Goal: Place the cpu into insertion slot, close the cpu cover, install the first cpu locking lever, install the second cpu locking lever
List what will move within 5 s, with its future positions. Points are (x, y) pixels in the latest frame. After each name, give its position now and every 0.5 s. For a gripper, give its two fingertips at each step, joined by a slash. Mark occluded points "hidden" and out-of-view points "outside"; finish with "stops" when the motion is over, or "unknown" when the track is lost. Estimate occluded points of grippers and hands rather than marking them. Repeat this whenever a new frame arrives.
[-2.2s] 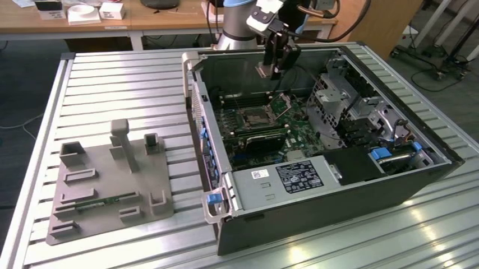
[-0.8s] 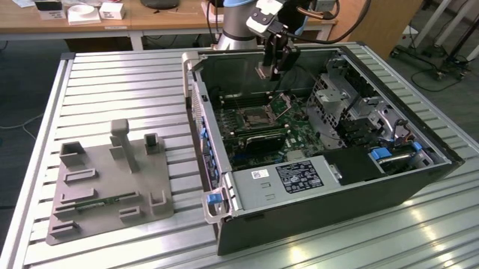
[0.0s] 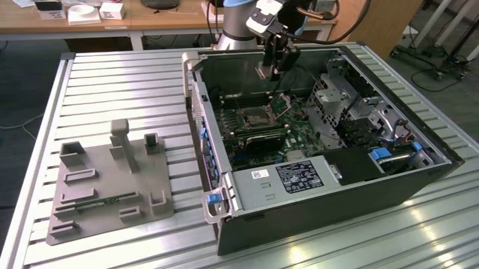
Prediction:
square silver CPU chip: (266, 71) (265, 74) (264, 76) (264, 80) (263, 83) (262, 86) (262, 86) (262, 87) (261, 90) (261, 92) (260, 95)
gripper: (275, 80)/(269, 69) (275, 82)/(268, 71) (274, 85)/(267, 74) (273, 88)/(266, 76) (271, 91)/(265, 79) (270, 94)/(264, 82) (270, 94)/(264, 82) (270, 95)/(263, 83) (269, 97)/(263, 86) (268, 100)/(262, 88) (267, 102)/(261, 91)

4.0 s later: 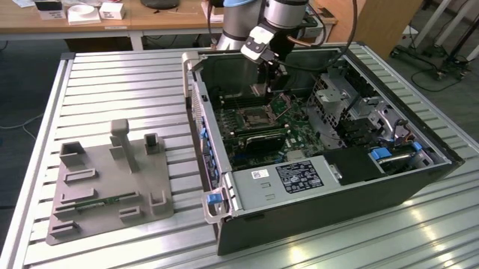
square silver CPU chip: (261, 90) (261, 92) (260, 95) (260, 97) (259, 100) (259, 102) stops
gripper: (269, 97)/(263, 86) (268, 100)/(262, 88) (267, 102)/(261, 91) (266, 105)/(260, 94) (266, 108)/(260, 96) (265, 110)/(259, 99) stops

